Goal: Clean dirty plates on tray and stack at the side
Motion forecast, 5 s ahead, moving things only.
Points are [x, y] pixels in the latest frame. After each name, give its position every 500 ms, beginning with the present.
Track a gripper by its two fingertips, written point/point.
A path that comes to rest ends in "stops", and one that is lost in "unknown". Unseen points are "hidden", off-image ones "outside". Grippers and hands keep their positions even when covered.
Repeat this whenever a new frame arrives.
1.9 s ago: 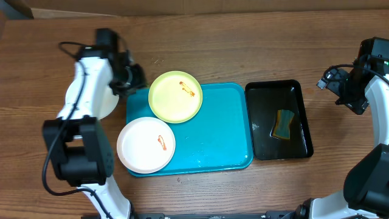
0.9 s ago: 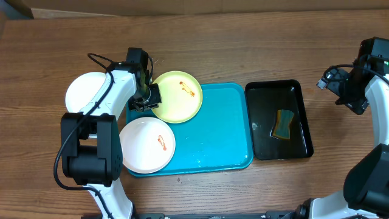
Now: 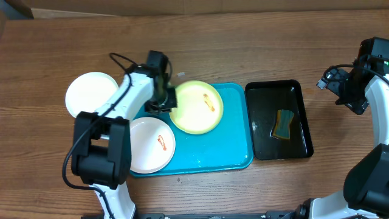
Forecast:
yellow plate: [196, 107] [216, 117] stops
green and yellow sponge: [283, 124] [283, 124] [283, 124] [283, 124] [283, 124] [283, 124] [279, 130] [275, 134] stops
robot's left gripper: [169, 110]/[170, 110] [186, 117]/[191, 118] stops
robot's right gripper: [325, 88]/[352, 106] [325, 88]/[352, 106] [325, 88]/[352, 106] [316, 87]/[342, 104] [279, 106]/[303, 114] [276, 124]/[301, 130] [272, 139]/[283, 142] [270, 127]/[292, 132] [274, 133]/[285, 137] [277, 126]/[295, 131] [278, 120]/[288, 123]

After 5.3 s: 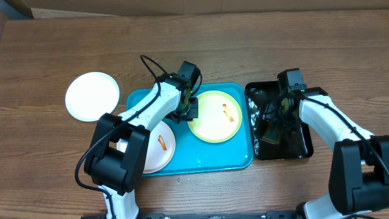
yellow plate: [215, 117] [211, 116] [210, 116] [211, 117] [212, 119] [212, 119] [212, 119] [212, 119] [208, 117] stops
green and yellow sponge: [274, 131] [274, 130] [274, 131] [274, 131] [274, 132] [274, 132] [273, 132] [273, 131] [276, 126] [280, 119] [282, 113]
robot's left gripper: [182, 117]/[187, 117] [183, 115]/[184, 115] [179, 115]/[185, 115] [184, 114]/[186, 114] [181, 118]/[187, 119] [182, 116]/[190, 116] [182, 115]/[189, 116] [183, 114]/[187, 115] [181, 114]/[183, 114] stops
robot's right gripper: [273, 117]/[290, 122] [273, 125]/[291, 131] [272, 127]/[288, 132] [270, 129]/[285, 133] [274, 134]/[282, 135] [272, 126]/[286, 130] [275, 129]/[282, 131] [277, 127]/[277, 127] [281, 116]/[281, 116] [286, 114]/[286, 114] [290, 113]/[290, 113]

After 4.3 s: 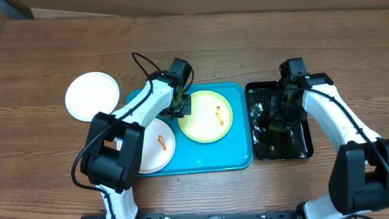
green and yellow sponge: [279, 122] [281, 115] [283, 109] [244, 99] [230, 109] [229, 112] [228, 116] [246, 115] [263, 114] [277, 115] [276, 120]
robot's right gripper: [284, 118]/[284, 118] [289, 113]/[289, 113] [289, 104]/[289, 104] [246, 92]/[246, 92] [241, 102]/[241, 102] [239, 110]/[239, 110] [231, 113]/[231, 113] [217, 111]/[217, 111] [262, 101]/[262, 101] [283, 111]/[283, 111] [275, 119]/[293, 120]

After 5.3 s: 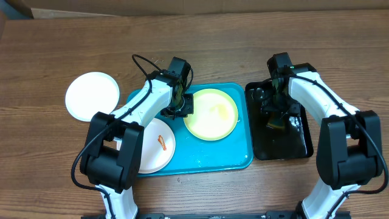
robot's right gripper: [274, 112]/[294, 114] [282, 111]/[283, 111] [272, 120]/[293, 124] [271, 119]/[291, 122] [272, 115]/[286, 117] [272, 123]/[291, 126] [270, 116]/[292, 119] [277, 115]/[284, 116] [273, 105]/[292, 107] [271, 98]/[292, 100] [303, 82]/[331, 93]

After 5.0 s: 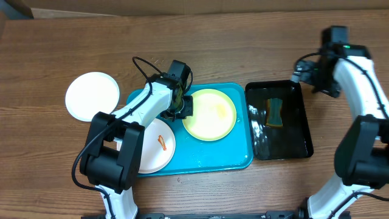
yellow plate: [209, 115] [204, 106] [232, 103] [260, 99] [254, 93] [198, 82] [142, 71] [105, 71] [95, 89] [92, 96] [92, 96]
robot's left gripper: [182, 115]/[183, 115] [176, 102]/[176, 102] [189, 73]/[189, 73] [240, 84]/[240, 85] [254, 85]/[254, 85] [238, 86]/[238, 86] [143, 66]/[143, 66] [61, 97]/[61, 97] [66, 108]/[67, 108] [86, 118]/[92, 108] [118, 127]/[128, 121]
robot's right gripper: [303, 82]/[331, 93] [319, 83]/[347, 96] stops

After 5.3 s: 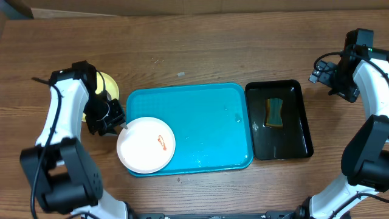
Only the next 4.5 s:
white plate with sauce smear: [146, 145] [146, 145] [146, 145] [161, 139] [161, 139] [161, 139] [161, 139] [161, 139] [173, 134] [189, 126]
robot's left gripper: [117, 133]/[125, 128] [115, 154]/[125, 148] [116, 154]/[125, 149] [141, 140]/[146, 137] [150, 136]/[159, 134] [133, 146]/[142, 143] [144, 147]/[151, 143] [137, 147]/[146, 143] [134, 152]/[143, 148] [158, 136]/[168, 131]

